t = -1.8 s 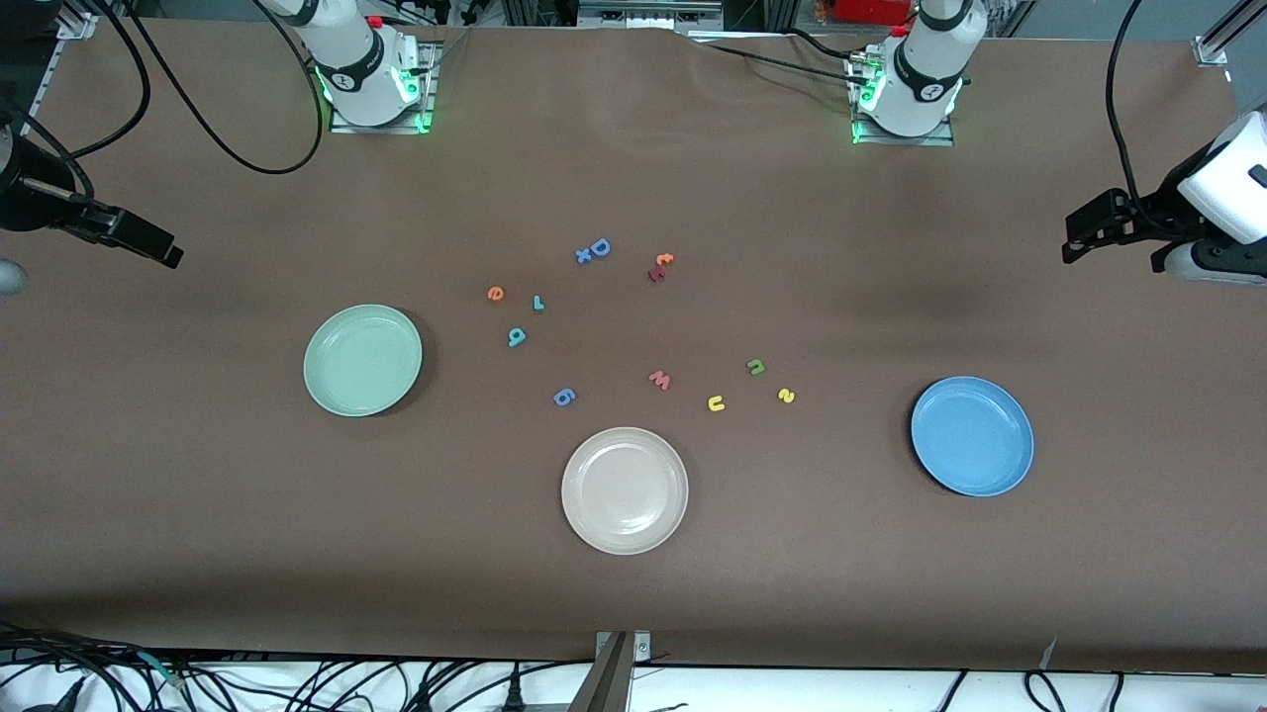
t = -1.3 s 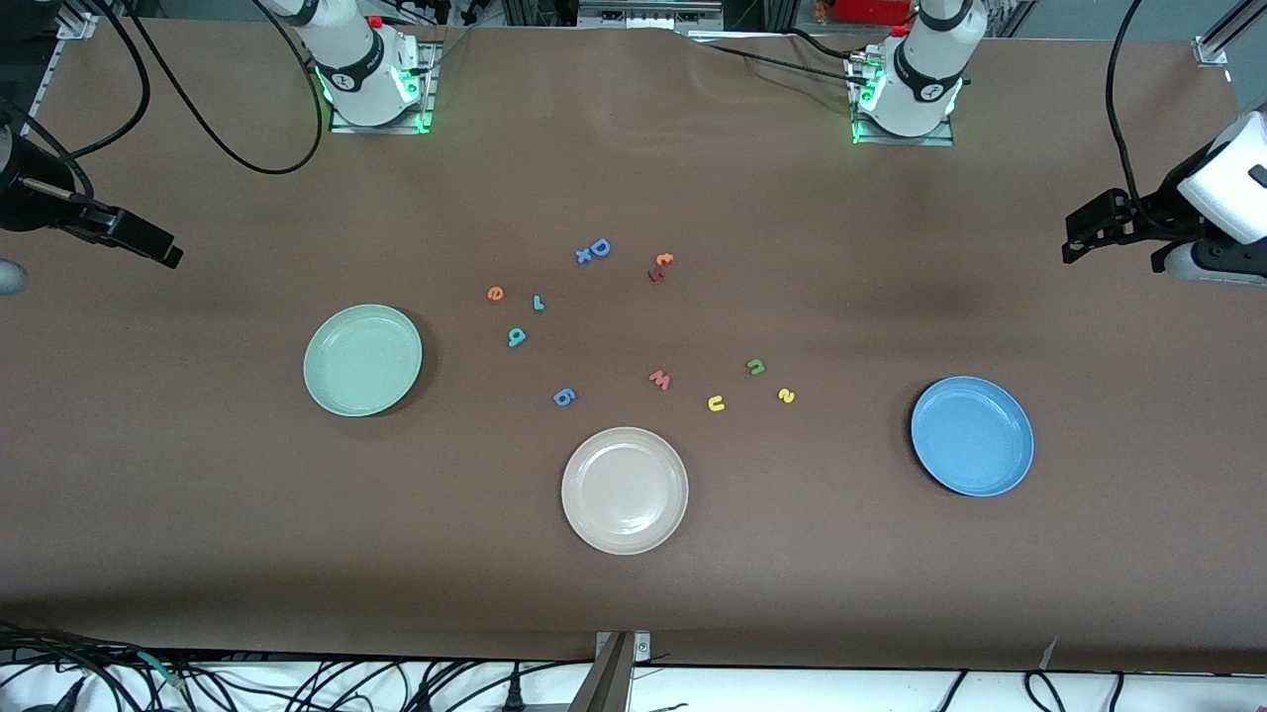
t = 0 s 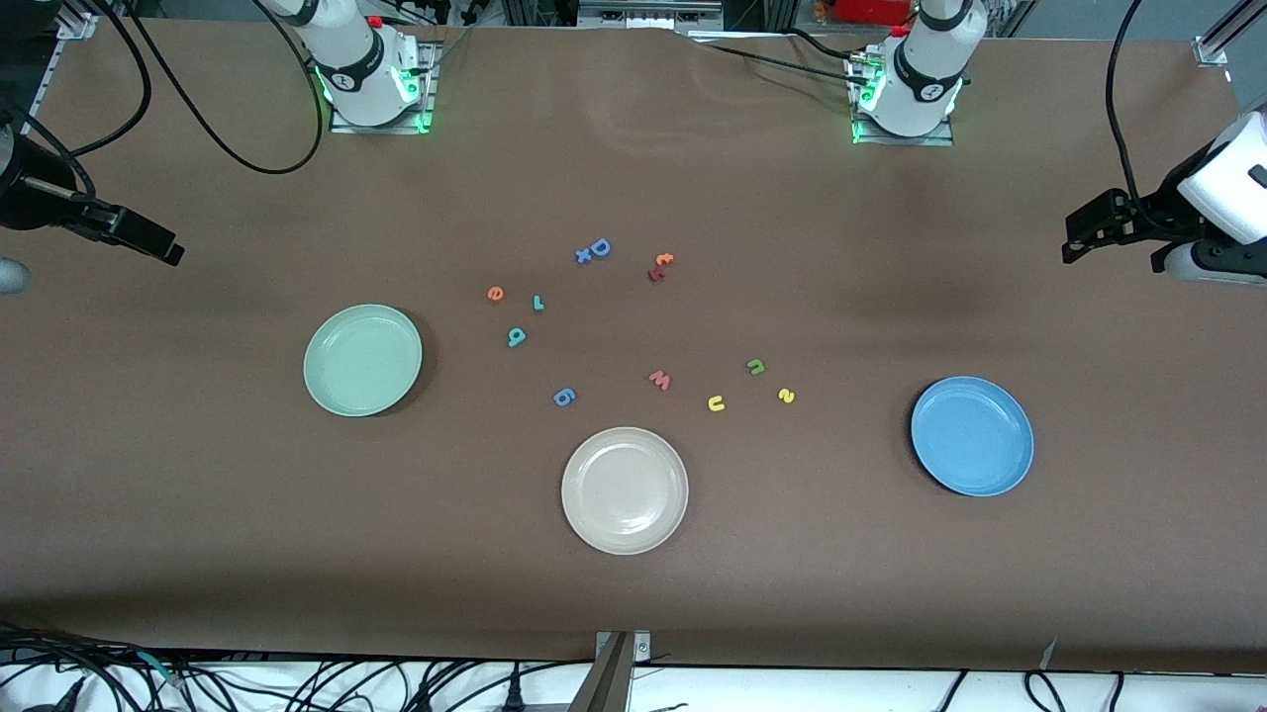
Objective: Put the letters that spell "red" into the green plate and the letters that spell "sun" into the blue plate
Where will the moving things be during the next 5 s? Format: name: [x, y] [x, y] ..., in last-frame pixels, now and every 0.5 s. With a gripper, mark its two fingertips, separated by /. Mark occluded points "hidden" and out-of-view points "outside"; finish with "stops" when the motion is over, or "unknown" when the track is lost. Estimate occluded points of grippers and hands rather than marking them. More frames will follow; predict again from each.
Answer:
robot's left gripper: [1067, 255]/[1149, 263] [1063, 260]/[1144, 268] [1064, 261]/[1145, 269] [1062, 263]/[1143, 271] [1045, 266]/[1122, 276] [1011, 267]/[1087, 279] [948, 276]/[1019, 294] [891, 333]/[957, 352] [819, 392]/[877, 412] [787, 396]/[841, 416] [777, 388]/[829, 406]
robot's right gripper: [106, 235]/[178, 257] [106, 234]/[178, 256] [106, 234]/[178, 256] [107, 233]/[179, 256] [107, 233]/[179, 255] [107, 233]/[179, 255] [107, 233]/[179, 255] [108, 231]/[180, 253] [135, 234]/[205, 257] [295, 277]/[355, 306] [429, 321]/[472, 354]

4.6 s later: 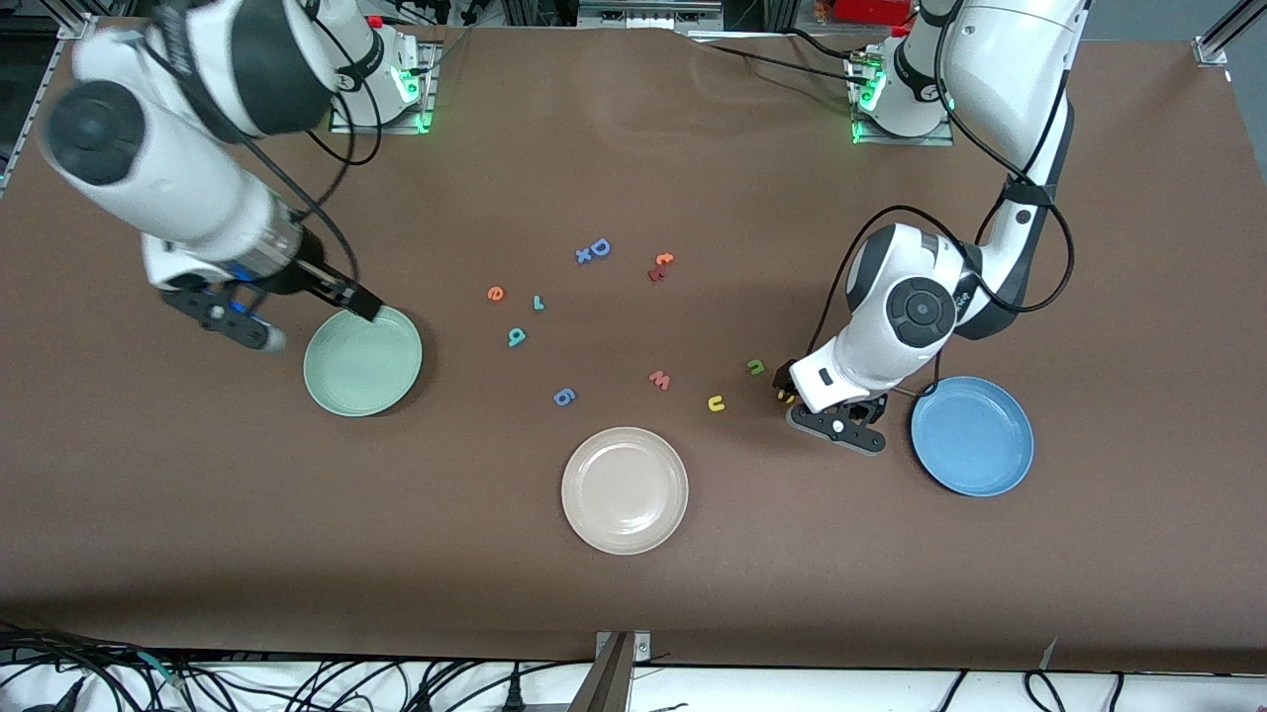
teal letter d: [517, 338] [517, 338] [517, 338] hidden hidden hidden hidden hidden hidden hidden [390, 352]
yellow letter s: [786, 396] [786, 396] hidden hidden hidden hidden hidden hidden hidden hidden [964, 439]
robot's left gripper: [786, 395]/[840, 415] [776, 387]/[828, 405] [775, 378]/[825, 396] [768, 383]/[816, 399] [764, 385]/[808, 400] [775, 393]/[795, 400] [780, 396]/[795, 400] [823, 400]/[839, 406] [909, 416]/[925, 425] [965, 423]/[979, 433] [947, 416]/[991, 440]
robot's right gripper: [317, 284]/[374, 315] [440, 324]/[482, 358] [484, 338]/[516, 374] [504, 320]/[531, 356] [506, 316]/[531, 352] [507, 315]/[532, 349] [514, 323]/[528, 344] [518, 330]/[525, 341] [440, 311]/[450, 322] [375, 325]/[386, 335] [374, 326]/[392, 342]

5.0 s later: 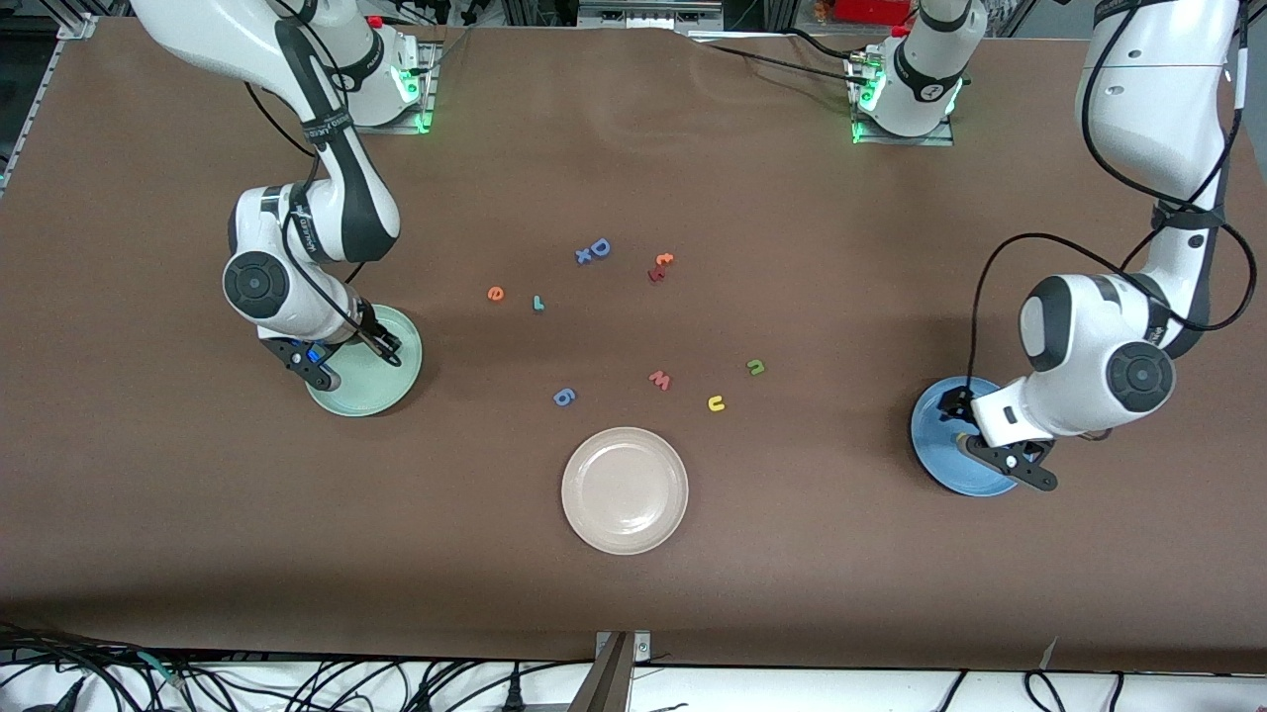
orange letter e: [495, 293] [495, 293] [495, 293] hidden hidden hidden hidden hidden [352, 336] stops
green letter u: [754, 366] [754, 366] [754, 366] hidden hidden hidden hidden hidden hidden hidden [932, 449]
robot's left gripper: [946, 416]/[991, 439] [845, 395]/[897, 408] [771, 375]/[824, 380] [743, 373]/[793, 373] [729, 368]/[774, 367] [737, 369]/[765, 368] [743, 369]/[758, 369] [773, 373]/[788, 373] [868, 388]/[883, 392] [951, 412]/[970, 420] [936, 410]/[990, 431]
robot's right gripper: [374, 326]/[392, 342] [428, 299]/[463, 333] [465, 286]/[497, 318] [478, 274]/[509, 306] [480, 276]/[507, 304] [492, 288]/[502, 298] [470, 294]/[480, 305] [372, 304]/[384, 313] [346, 312]/[364, 325] [412, 301]/[446, 332] [496, 293]/[525, 324]

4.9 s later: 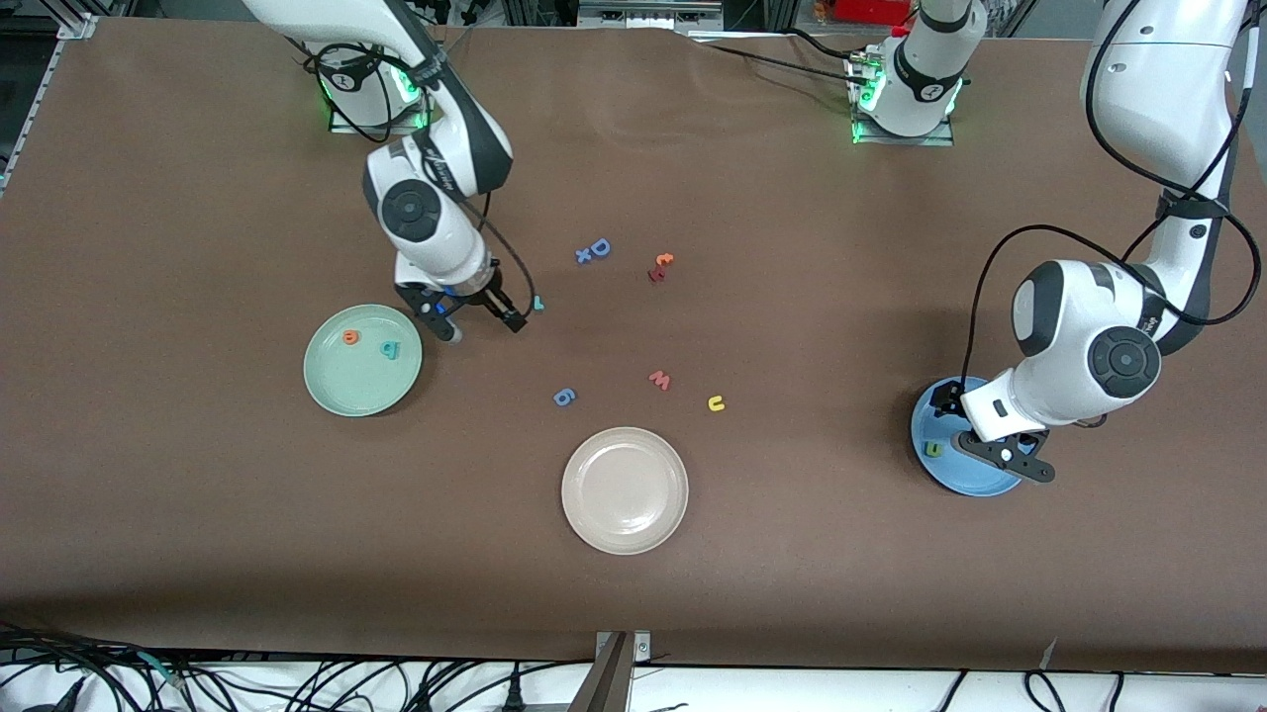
robot's left gripper: [940, 411]/[989, 432] [880, 406]/[936, 416] [784, 386]/[839, 385] [742, 397]/[793, 389] [713, 408]/[762, 396] [695, 403]/[743, 389] [706, 402]/[730, 396] [711, 403]/[725, 399] [745, 410]/[761, 408] [808, 416]/[824, 419] [929, 427]/[946, 434]
robot's right gripper: [487, 292]/[517, 324] [529, 297]/[556, 327] [536, 295]/[556, 317] [534, 294]/[556, 315] [522, 291]/[544, 312] [512, 291]/[532, 312] [513, 290]/[531, 312] [516, 294]/[530, 311] [521, 300]/[527, 307] [503, 306]/[509, 313] [364, 327]/[372, 334]

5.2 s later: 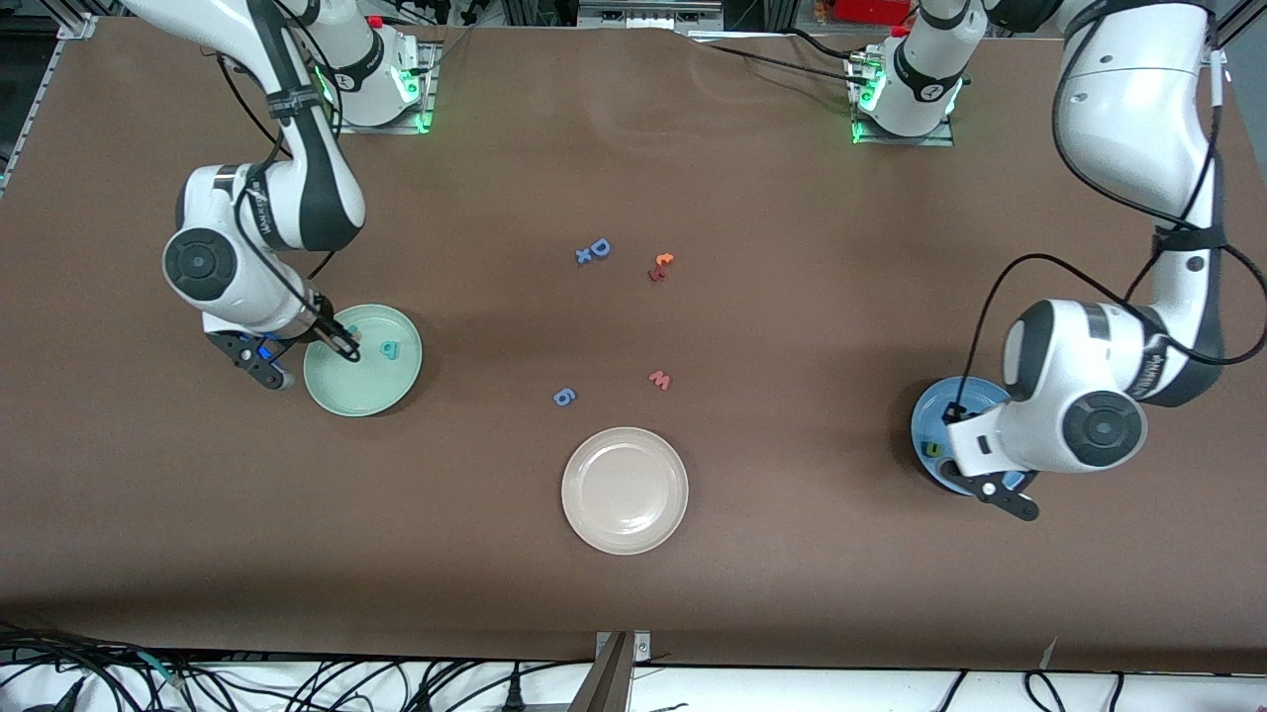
robot's left gripper: [959, 430]/[975, 438] [987, 435]/[1013, 451] [950, 420]/[1007, 446] [943, 389]/[1008, 405] [979, 329]/[1052, 340] [1027, 242]/[1106, 247] [1081, 228]/[1159, 227] [1098, 220]/[1180, 220] [1117, 222]/[1201, 221] [1117, 232]/[1201, 230] [1112, 235]/[1197, 235]
robot's right gripper: [339, 333]/[348, 340] [333, 334]/[352, 349] [310, 312]/[352, 348] [261, 279]/[316, 317] [132, 245]/[198, 278] [86, 243]/[154, 274] [62, 245]/[133, 267] [56, 250]/[127, 271] [41, 245]/[113, 268] [38, 244]/[110, 267] [30, 238]/[103, 261]

